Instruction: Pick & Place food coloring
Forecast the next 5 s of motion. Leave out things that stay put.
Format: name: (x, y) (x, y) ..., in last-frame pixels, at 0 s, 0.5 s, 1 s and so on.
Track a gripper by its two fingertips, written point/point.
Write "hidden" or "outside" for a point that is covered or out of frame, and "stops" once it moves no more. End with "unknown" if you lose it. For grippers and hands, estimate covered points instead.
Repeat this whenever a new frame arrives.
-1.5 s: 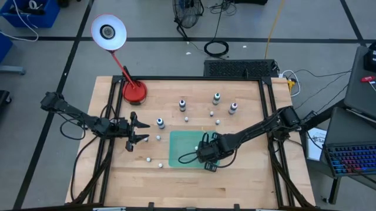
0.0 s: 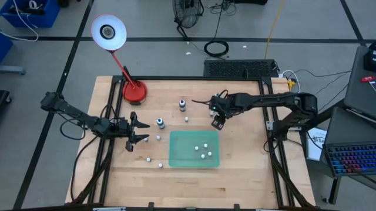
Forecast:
small purple food coloring bottle: hidden hidden hidden hidden hidden hidden hidden hidden (230, 122) (221, 131) (214, 133)
robot's left gripper: (151, 127)/(150, 135) (151, 127)/(150, 135) (151, 127)/(150, 135) (151, 127)/(150, 135) (151, 127)/(150, 135) (151, 127)/(150, 135) (151, 127)/(150, 135) (151, 127)/(150, 135) (151, 127)/(150, 135) (150, 124)/(149, 132) (159, 117)/(161, 126)
robot's right gripper: (216, 119)/(220, 113) (216, 120)/(219, 114) (220, 122)/(224, 116) (235, 118)/(239, 113) (242, 120)/(246, 116) (240, 123)/(244, 119) (239, 123)/(243, 119) (238, 119)/(238, 118) (230, 125)/(231, 124) (218, 132)/(219, 131) (209, 134)/(210, 133)

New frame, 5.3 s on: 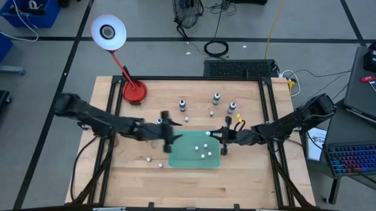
small purple food coloring bottle: (210, 134) hidden hidden hidden hidden hidden hidden hidden hidden hidden (200, 154)
robot's left gripper: (184, 125)/(185, 134) (207, 132)/(207, 141) (211, 133)/(210, 143) (211, 130)/(210, 139) (211, 136)/(211, 139) (195, 134)/(195, 136) (192, 152)/(192, 154) (196, 156)/(196, 158) (198, 153)/(198, 160) (198, 151)/(198, 160) (195, 142)/(195, 153)
robot's right gripper: (209, 134)/(209, 132) (209, 139)/(210, 137) (210, 139)/(210, 137) (209, 139)/(210, 137) (210, 139)/(210, 137) (210, 141)/(211, 134) (211, 140)/(212, 133) (211, 140)/(212, 133) (211, 140)/(212, 133) (211, 140)/(212, 133) (213, 121)/(216, 115)

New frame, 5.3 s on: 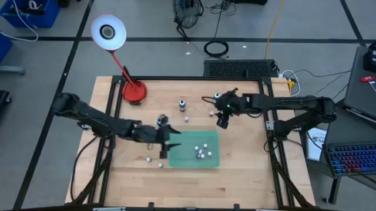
robot's left gripper: (182, 133)/(182, 143) (164, 122)/(165, 132) (158, 119)/(160, 128) (158, 119)/(159, 128) (151, 117)/(154, 125) stops
robot's right gripper: (214, 114)/(216, 108) (211, 114)/(213, 109) (208, 115)/(210, 110) (209, 114)/(211, 109) (208, 115)/(210, 110) (209, 114)/(210, 110) (209, 114)/(209, 113) (206, 120)/(206, 118) (208, 139)/(208, 137) (208, 143)/(208, 141) (209, 146)/(209, 142)

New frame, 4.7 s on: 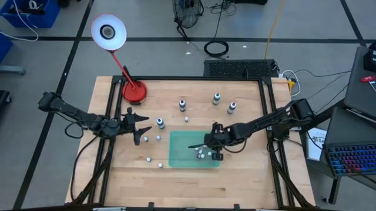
robot's right gripper: (208, 145)/(209, 143) (209, 146)/(209, 142) (212, 135)/(213, 130) (231, 110)/(237, 103) (230, 109)/(235, 102) (229, 110)/(233, 103) (230, 108)/(233, 104) (221, 112)/(223, 107) (211, 131)/(211, 126) (212, 136)/(212, 131) (212, 137)/(213, 132)

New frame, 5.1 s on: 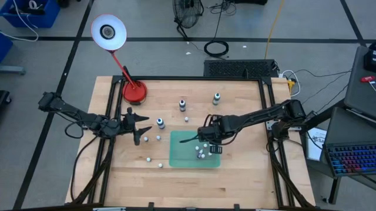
robot's right gripper: (212, 138)/(213, 133) (213, 138)/(213, 134) (212, 140)/(213, 131) (214, 111)/(218, 103) (216, 94)/(221, 87) (213, 100)/(217, 94) (212, 101)/(216, 95) (213, 100)/(215, 96) (214, 115)/(216, 110) (214, 159)/(214, 153) (215, 162)/(214, 157)

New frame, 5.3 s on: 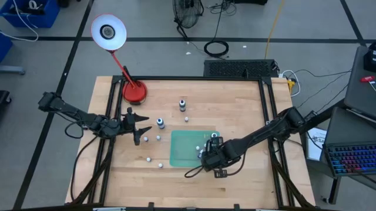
robot's left gripper: (150, 118)/(153, 126) (150, 118)/(153, 126) (150, 118)/(153, 126) (150, 118)/(153, 126) (150, 118)/(153, 126) (151, 116)/(153, 124) (151, 116)/(153, 125) (151, 116)/(153, 124) (154, 109)/(157, 117) (184, 107)/(187, 116) (188, 116)/(189, 124)
robot's right gripper: (214, 161)/(213, 156) (212, 164)/(212, 157) (220, 173)/(220, 164) (227, 133)/(229, 124) (235, 124)/(237, 116) (231, 133)/(230, 125) (239, 117)/(240, 109) (236, 119)/(237, 111) stops

